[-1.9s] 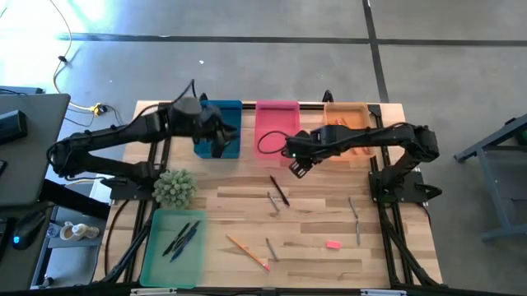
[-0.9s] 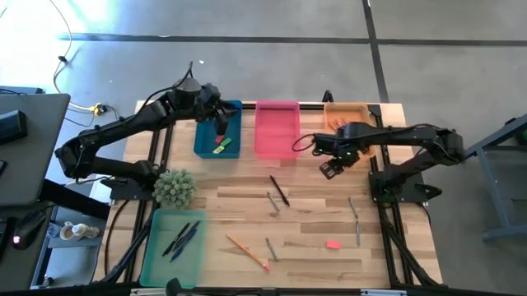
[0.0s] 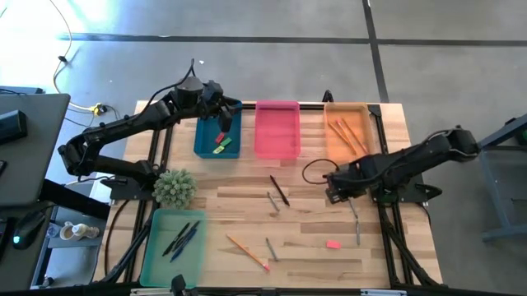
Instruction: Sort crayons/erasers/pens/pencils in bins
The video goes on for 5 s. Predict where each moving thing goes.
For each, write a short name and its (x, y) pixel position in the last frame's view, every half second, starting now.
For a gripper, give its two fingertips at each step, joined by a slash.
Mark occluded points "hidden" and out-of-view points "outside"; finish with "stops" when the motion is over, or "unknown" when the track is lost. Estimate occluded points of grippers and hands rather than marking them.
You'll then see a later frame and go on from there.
grey crayon: (353, 207) (353, 207) (353, 207) (354, 207) (350, 206) hidden (300, 155) (298, 134) (295, 117) (282, 130) (279, 140)
robot's left gripper: (240, 102)/(243, 107) (240, 102)/(243, 108) (240, 103)/(243, 108) (240, 103)/(243, 108) (236, 103)/(239, 108) (229, 111)/(232, 117) (224, 118)/(227, 123) (224, 119)/(227, 124) (224, 119)/(227, 124) (226, 122)/(229, 127) (231, 132)/(233, 138)
robot's right gripper: (342, 199)/(349, 197) (348, 206)/(355, 204) (351, 209)/(358, 208) (355, 207)/(356, 207) (354, 207)/(354, 207) (329, 200)/(329, 200) (300, 165)/(300, 165) (296, 130)/(296, 130) (292, 117)/(292, 117) (277, 135)/(278, 134) (280, 144)/(280, 144)

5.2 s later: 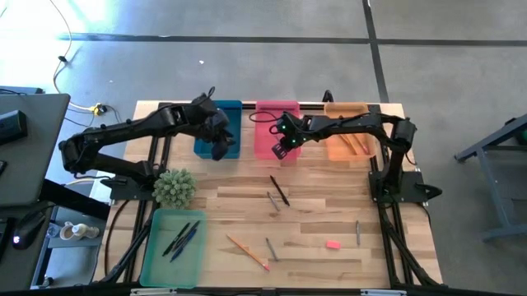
robot's left gripper: (233, 137)/(235, 143) (235, 146)/(236, 152) (237, 152)/(236, 164) (234, 160)/(232, 172) (234, 183)/(230, 196) (230, 209)/(227, 222) (233, 227)/(228, 240) (237, 235)/(234, 247) stops
robot's right gripper: (281, 146)/(281, 146) (279, 149)/(283, 146) (281, 143)/(286, 139) (295, 144)/(300, 139) (305, 155)/(310, 151) (305, 165)/(310, 160) stops

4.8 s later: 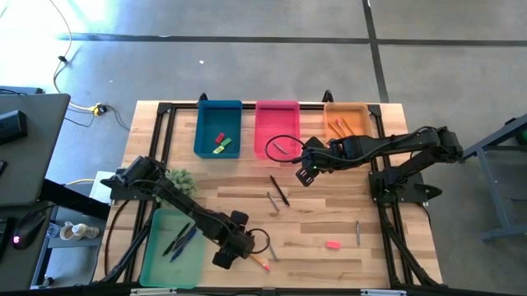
orange pencil: (248, 252) (248, 252) (249, 252) (249, 253) (249, 254) (248, 252) (247, 249) (244, 243) (243, 234) (245, 232) hidden
robot's left gripper: (239, 239)/(235, 249) (237, 242)/(235, 246) (234, 248)/(234, 248) (235, 249)/(235, 249) (235, 250)/(235, 250) (237, 248)/(236, 248) (236, 244)/(236, 245) (231, 228)/(231, 228) (231, 218)/(228, 224) (250, 225)/(246, 232) (261, 240)/(257, 247)
robot's right gripper: (304, 166)/(310, 161) (308, 168)/(313, 163) (315, 165)/(320, 160) (317, 185)/(321, 179) (322, 201)/(325, 194) stops

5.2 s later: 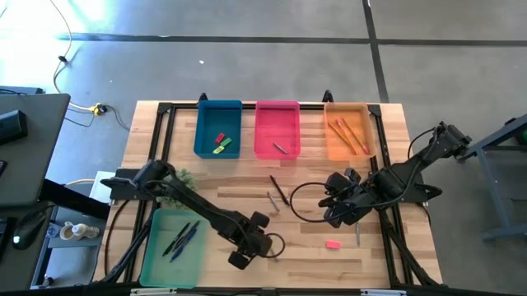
orange pencil: hidden hidden hidden hidden hidden (276, 199) (282, 182) (284, 174) (286, 165) (286, 157) (287, 148)
robot's left gripper: (259, 241)/(255, 248) (259, 241)/(256, 247) (257, 243)/(256, 244) (261, 234)/(261, 234) (279, 221)/(279, 221) (290, 193)/(289, 193) (298, 169)/(298, 169) (297, 152)/(297, 152) (297, 146)/(297, 146) (294, 133)/(294, 134) (294, 135)/(294, 136)
robot's right gripper: (322, 201)/(326, 194) (322, 201)/(326, 194) (322, 201)/(326, 194) (323, 204)/(327, 197) (327, 209)/(330, 202) (321, 201)/(324, 193) (309, 187)/(312, 179) (296, 167)/(300, 160) (289, 160)/(293, 153) (290, 156)/(294, 149) (285, 146)/(289, 139)

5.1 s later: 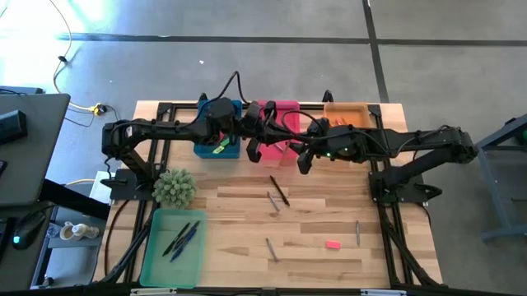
orange pencil: (287, 146) (286, 145) (284, 143) (286, 143) (287, 143) hidden hidden hidden hidden (348, 113) (348, 112)
robot's left gripper: (294, 134)/(294, 135) (292, 126)/(292, 126) (292, 127)/(292, 127) (293, 128)/(292, 130) (291, 121)/(290, 129) (282, 112)/(283, 120) (276, 102)/(278, 110) (270, 96)/(273, 104) (263, 94)/(267, 101) (250, 86)/(254, 93) (237, 93)/(242, 100)
robot's right gripper: (286, 145)/(290, 138) (285, 147)/(288, 140) (281, 142)/(283, 139) (284, 141)/(284, 140) (294, 141)/(294, 141) (320, 128)/(320, 128) (342, 106)/(343, 106) (343, 120)/(343, 120) (343, 128)/(343, 128) (344, 130)/(345, 130) (343, 130)/(348, 128)

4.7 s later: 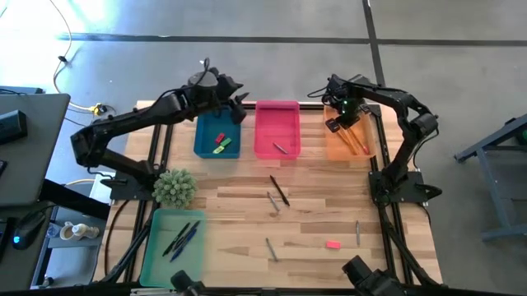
robot's left gripper: (244, 86)/(249, 93) (236, 100)/(240, 107) (240, 107)/(243, 114) (242, 110)/(245, 117) (245, 105)/(248, 112) stops
robot's right gripper: (345, 130)/(347, 128) (342, 129)/(348, 127) (340, 125)/(345, 123) (354, 105)/(360, 104) (342, 84)/(348, 84) (339, 79)/(345, 79) (348, 100)/(354, 99) (346, 107)/(351, 105) (348, 107)/(353, 105) (352, 108)/(357, 106) (352, 110)/(357, 107)

